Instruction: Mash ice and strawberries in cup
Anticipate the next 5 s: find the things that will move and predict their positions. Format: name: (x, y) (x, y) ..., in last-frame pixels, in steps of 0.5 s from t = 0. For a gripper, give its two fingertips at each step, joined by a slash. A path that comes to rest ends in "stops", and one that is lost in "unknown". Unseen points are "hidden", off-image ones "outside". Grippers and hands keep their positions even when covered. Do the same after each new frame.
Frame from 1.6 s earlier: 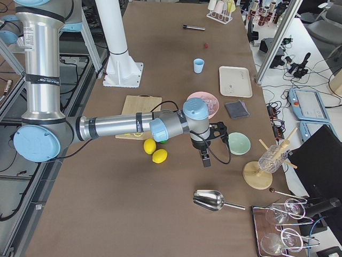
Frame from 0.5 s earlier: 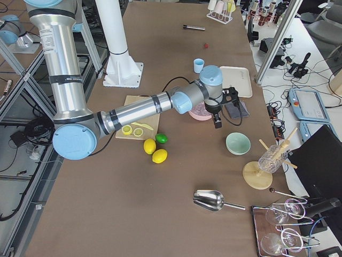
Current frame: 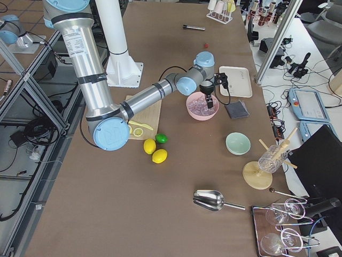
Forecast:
robot's right gripper: (207, 97)/(210, 108) (203, 99)/(207, 108) (204, 103)/(208, 112) (205, 106)/(209, 114) stops

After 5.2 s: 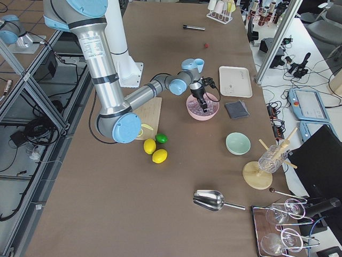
clear ice cube: (206, 111) (205, 102) (205, 92) (206, 74) (206, 58) (203, 58) (201, 58) (201, 60) hidden hidden hidden
robot's right gripper: (203, 108)/(205, 112) (203, 106)/(205, 110) (204, 89)/(206, 93) (208, 65)/(210, 69) (207, 53)/(207, 57) (204, 53)/(204, 57) (200, 55)/(201, 59) (201, 56)/(201, 60) (202, 57)/(202, 62) (203, 52)/(204, 60) (207, 64)/(210, 71)

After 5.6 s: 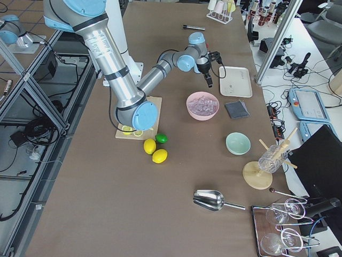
clear ice cube: (215, 105) (215, 105) (215, 105) (215, 105) (215, 105) (215, 104) (215, 102) (214, 97) (211, 81) (207, 66) (203, 53)
robot's right gripper: (207, 88)/(212, 97) (208, 96)/(214, 105) (209, 97)/(214, 106) (209, 97)/(214, 106) (209, 98)/(215, 106) (211, 100)/(214, 105) (211, 100)/(213, 104) (212, 94)/(214, 98) (211, 68)/(212, 71) (207, 50)/(207, 53) (203, 51)/(203, 54)

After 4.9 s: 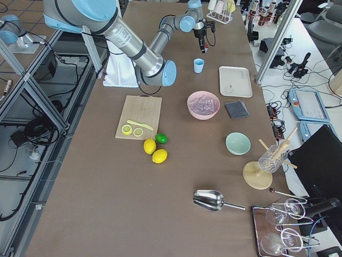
clear ice cube: (204, 52) (201, 56) (198, 60) (197, 62) hidden hidden hidden hidden hidden hidden hidden
robot's left gripper: outside/(206, 1) outside/(205, 2) outside/(204, 2) outside/(204, 2) outside/(207, 3) (213, 12)/(208, 16) (210, 27)/(204, 31) (210, 36)/(205, 41) (212, 40)/(207, 45) (209, 43)/(205, 49) (208, 45)/(205, 49)
robot's right gripper: (204, 50)/(204, 53) (201, 57)/(201, 59) (197, 59)/(198, 61) (196, 61)/(197, 63) (198, 57)/(198, 64) (204, 65)/(206, 74) (204, 95)/(210, 107) (196, 119)/(204, 133) (193, 125)/(201, 140) stops

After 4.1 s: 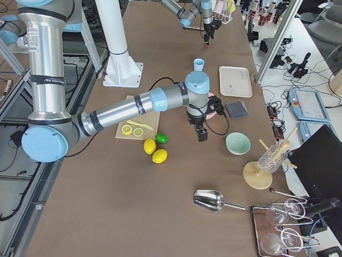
red strawberry: (206, 46) (206, 46) (206, 46) (207, 45) (210, 43) (208, 47) (206, 53) (203, 58) hidden hidden hidden
robot's left gripper: (211, 41)/(207, 46) (209, 44)/(205, 49) (208, 45)/(206, 49) (209, 45)/(208, 47) (212, 43)/(210, 45) (211, 46)/(210, 47) (205, 56)/(203, 57) (204, 59)/(203, 60) (203, 60)/(202, 62) (203, 58)/(200, 61) (213, 43)/(210, 47)

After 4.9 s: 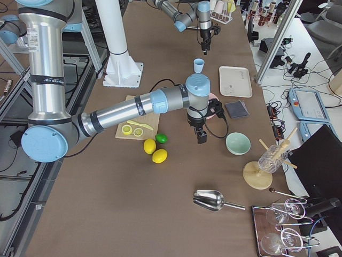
steel muddler with black tip: (194, 28) (194, 28) (194, 28) (194, 28) (194, 28) (194, 28) (198, 28) (205, 29) (212, 30) (215, 32) (217, 34)
robot's left gripper: (211, 47)/(208, 51) (217, 27)/(216, 31) (212, 20)/(211, 26) (206, 21)/(204, 27) (201, 24)/(199, 29) (199, 26)/(198, 31) (198, 29)/(197, 31) (201, 29)/(200, 30) (217, 31)/(216, 32) (226, 33)/(226, 34) (217, 36)/(217, 36)
robot's right gripper: (193, 127)/(200, 142) (192, 126)/(199, 141) (193, 123)/(202, 138) (193, 120)/(202, 134) (192, 119)/(201, 134) (191, 125)/(199, 139) (191, 125)/(199, 140) (191, 125)/(198, 140) (189, 126)/(197, 141) (187, 129)/(194, 144) (187, 131)/(194, 147)

